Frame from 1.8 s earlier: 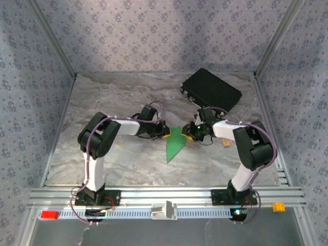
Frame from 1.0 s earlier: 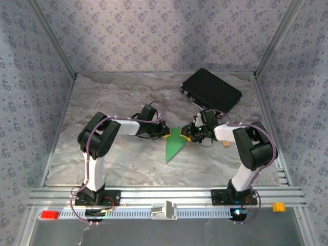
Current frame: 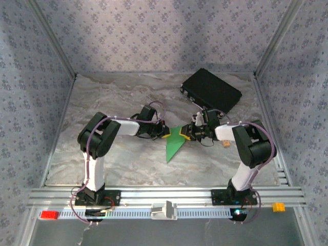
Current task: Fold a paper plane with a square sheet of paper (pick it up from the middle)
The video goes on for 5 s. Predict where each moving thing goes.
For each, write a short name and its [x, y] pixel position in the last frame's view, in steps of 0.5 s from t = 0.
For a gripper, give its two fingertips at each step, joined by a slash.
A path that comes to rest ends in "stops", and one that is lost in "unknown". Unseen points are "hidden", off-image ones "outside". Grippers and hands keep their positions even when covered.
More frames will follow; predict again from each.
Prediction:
green folded paper: [174, 141] [176, 139] [179, 137] stops
robot's left gripper: [170, 134]/[170, 134] [167, 133]/[171, 131] [168, 138]/[174, 138] [168, 145]/[176, 149] [170, 146]/[175, 149] [170, 147]/[173, 149] [170, 147]/[173, 149] stops

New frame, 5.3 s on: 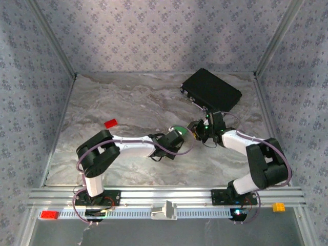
robot's left gripper: [171, 149]/[171, 149] [173, 149]/[173, 149] [176, 149]/[176, 149] stops
robot's right gripper: [188, 128]/[190, 132] [190, 130]/[193, 134] [189, 135]/[191, 137] [184, 135]/[186, 136] [180, 135]/[181, 136] stops

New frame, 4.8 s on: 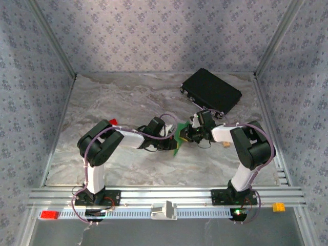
robot's left gripper: [178, 148]/[178, 148] [177, 148]/[178, 148] [176, 148]/[176, 148] [177, 149]/[177, 149] [177, 150]/[177, 150] [177, 151]/[177, 151] [177, 153]/[177, 153] [176, 155]/[176, 155] [176, 155]/[176, 155] [173, 159]/[175, 159] [175, 149]/[175, 149]

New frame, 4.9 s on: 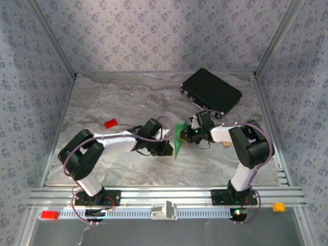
robot's left gripper: [172, 155]/[173, 155] [182, 143]/[182, 143] [181, 147]/[181, 147] [180, 150]/[180, 150] [174, 159]/[174, 159] [176, 148]/[176, 148] [179, 144]/[179, 144] [175, 150]/[175, 150] stops
robot's right gripper: [180, 137]/[180, 137] [180, 137]/[180, 138] [180, 137]/[180, 137] [180, 137]/[180, 138] [180, 137]/[180, 138] [180, 137]/[180, 138] [180, 137]/[180, 137] [185, 133]/[186, 133] [177, 140]/[177, 141] [182, 134]/[183, 134] [185, 130]/[186, 131]

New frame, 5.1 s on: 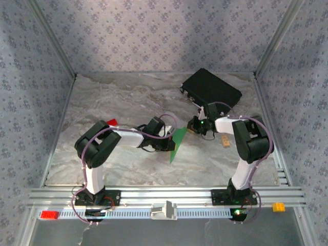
robot's left gripper: [175, 150]/[175, 150] [175, 150]/[175, 150] [175, 150]/[175, 150] [178, 144]/[178, 144] [181, 146]/[181, 146] [176, 153]/[176, 153] [173, 153]/[173, 153] [177, 145]/[177, 145] stops
robot's right gripper: [187, 127]/[188, 128] [183, 123]/[183, 124] [182, 132]/[182, 133] [182, 132]/[182, 133] [182, 133]/[182, 133] [182, 133]/[182, 133] [182, 133]/[182, 133] [182, 132]/[182, 133] [183, 131]/[184, 132] [179, 133]/[180, 133] [187, 128]/[188, 129]

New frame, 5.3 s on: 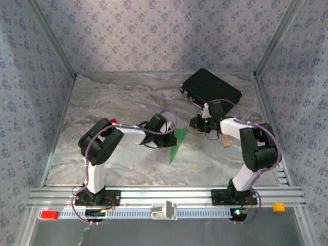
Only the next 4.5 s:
robot's left gripper: [177, 145]/[177, 145] [177, 145]/[177, 145] [177, 145]/[177, 145] [175, 144]/[176, 144] [170, 142]/[171, 142] [169, 146]/[170, 146] [169, 149]/[171, 148] [170, 149]/[173, 148] [172, 147]/[175, 146] [173, 150]/[175, 149]
robot's right gripper: [190, 125]/[191, 125] [180, 134]/[181, 135] [187, 128]/[188, 128] [187, 126]/[189, 127] [183, 139]/[186, 140] [180, 142]/[183, 143] [179, 144]/[182, 146] stops

